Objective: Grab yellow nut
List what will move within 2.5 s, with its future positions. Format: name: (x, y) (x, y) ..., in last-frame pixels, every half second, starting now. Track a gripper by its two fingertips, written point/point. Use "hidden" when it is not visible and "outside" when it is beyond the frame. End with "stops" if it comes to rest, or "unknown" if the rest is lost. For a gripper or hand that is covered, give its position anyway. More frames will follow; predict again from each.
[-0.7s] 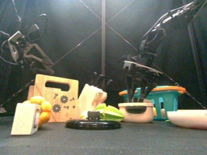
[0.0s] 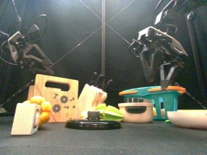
right gripper: (150, 82)/(164, 89) (159, 86)/(178, 94) (167, 90)/(192, 99) (172, 94)/(201, 102) (178, 102)/(206, 106) (183, 110)/(206, 110)

